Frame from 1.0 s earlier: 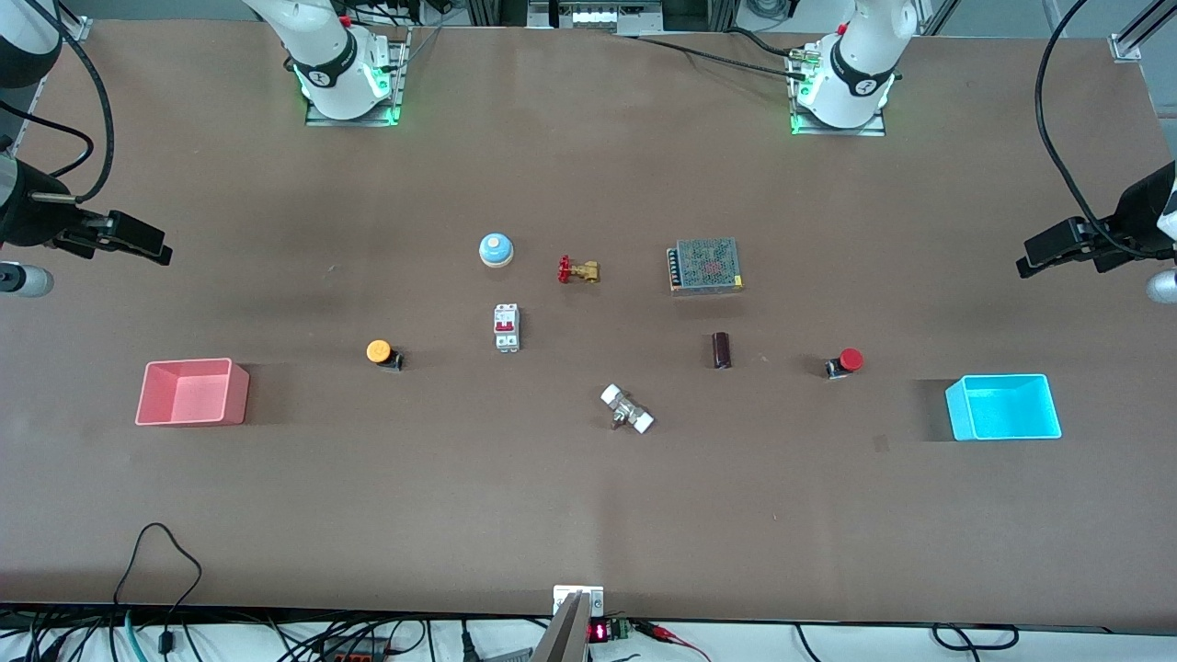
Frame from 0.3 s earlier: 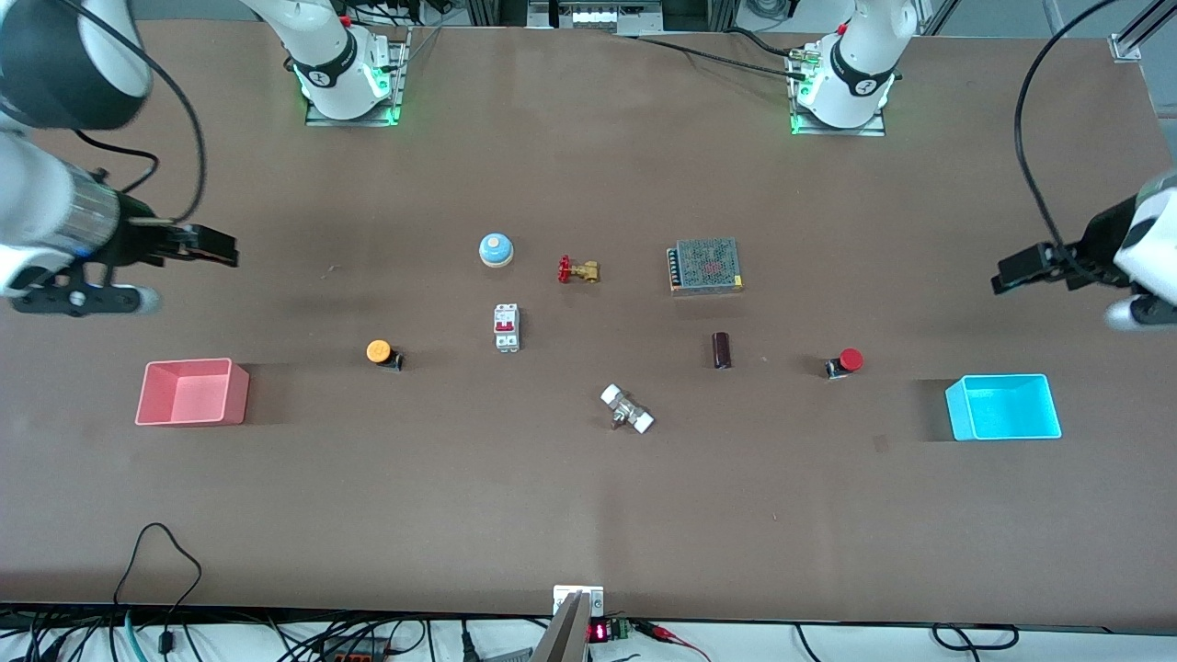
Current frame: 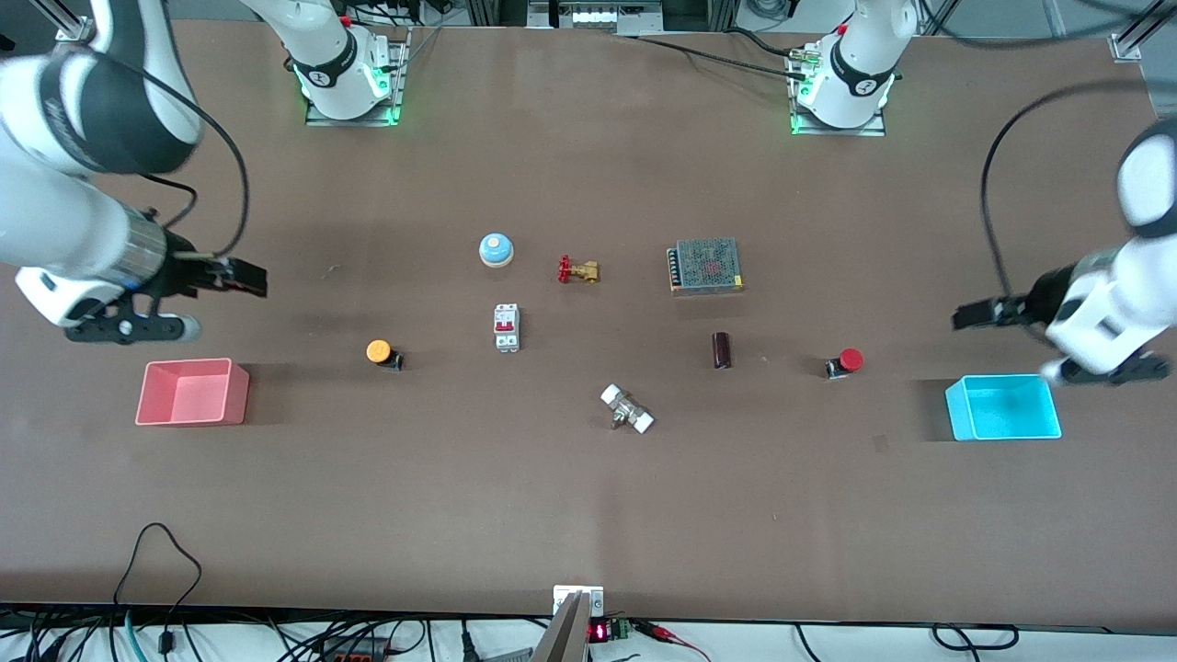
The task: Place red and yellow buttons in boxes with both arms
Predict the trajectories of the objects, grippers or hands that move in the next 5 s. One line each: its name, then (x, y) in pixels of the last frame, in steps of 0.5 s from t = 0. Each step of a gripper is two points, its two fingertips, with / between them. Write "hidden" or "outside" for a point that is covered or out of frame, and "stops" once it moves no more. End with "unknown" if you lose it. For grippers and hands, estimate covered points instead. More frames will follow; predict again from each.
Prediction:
yellow push button: (384, 355) (384, 355) (384, 355) (384, 355) (384, 355) (384, 355) (384, 355) (384, 355) (383, 355) (365, 361) (266, 376)
red push button: (844, 364) (844, 364) (844, 364) (844, 364) (845, 364) (847, 366) (916, 380) (1015, 400) (1044, 405) (1008, 405) (1007, 405)
robot's left gripper: (957, 323)/(1017, 319) (867, 371)/(921, 373) (835, 375)/(885, 376) (829, 364)/(876, 362) (825, 359)/(870, 357) (834, 360)/(855, 359) (897, 378)/(919, 375) (1007, 392)/(1031, 389) (1035, 398)/(1058, 397) (1001, 400)/(1022, 398) (1002, 400)/(1023, 399)
robot's right gripper: (197, 291)/(260, 290) (295, 326)/(351, 329) (346, 345)/(399, 344) (337, 359)/(390, 358) (339, 358)/(390, 357) (349, 359)/(399, 357) (357, 359)/(405, 357) (365, 360)/(402, 357) (374, 361)/(395, 359) (362, 364)/(383, 362) (224, 365)/(248, 362)

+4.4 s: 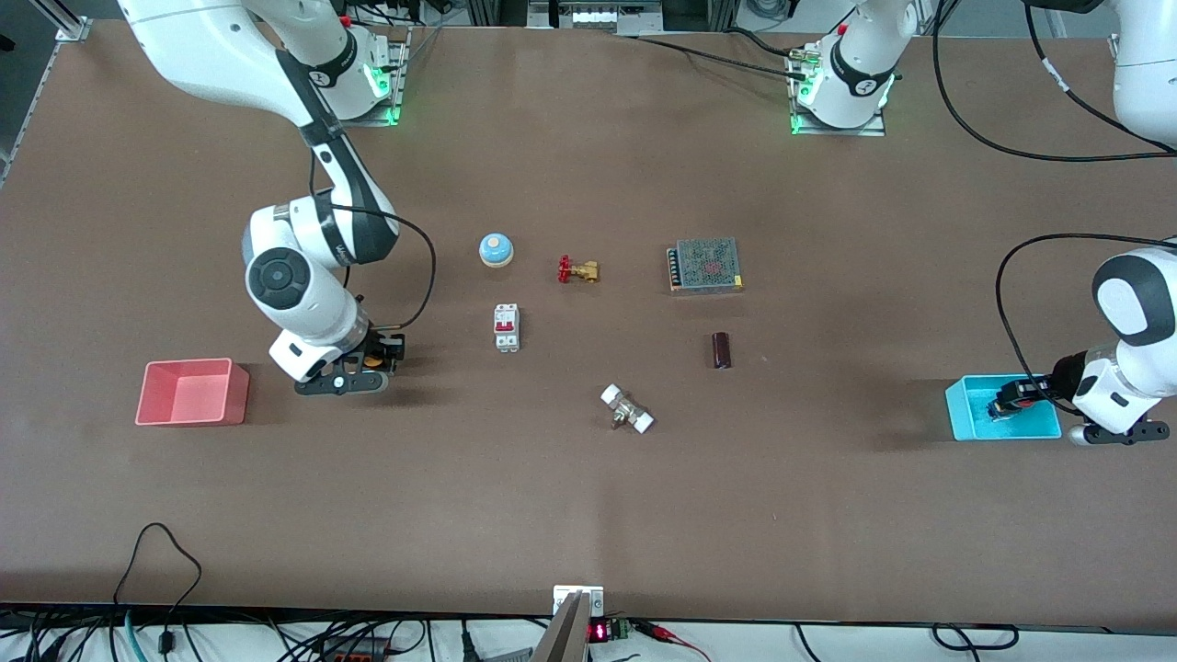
yellow push button: (377, 359) (278, 374) (180, 389) (171, 393) (182, 395) (193, 391) (198, 387) (199, 386) stops
robot's left gripper: (1001, 399)/(1021, 398) (1003, 401)/(1024, 399) (999, 401)/(1020, 399) (994, 401)/(1016, 399) (998, 410)/(1046, 407) (942, 393)/(1000, 399) (946, 341)/(1012, 345) (1015, 298)/(1082, 296) (1004, 277)/(1071, 275) (1017, 277)/(1085, 273) (1013, 272)/(1081, 269)
robot's right gripper: (368, 364)/(389, 363) (241, 364)/(266, 361) (157, 387)/(182, 383) (154, 413)/(178, 407) (175, 403)/(197, 396) (182, 396)/(203, 389) (191, 389)/(211, 382) (190, 390)/(211, 383) (187, 392)/(212, 384) (181, 393)/(216, 382) (175, 395)/(218, 381)

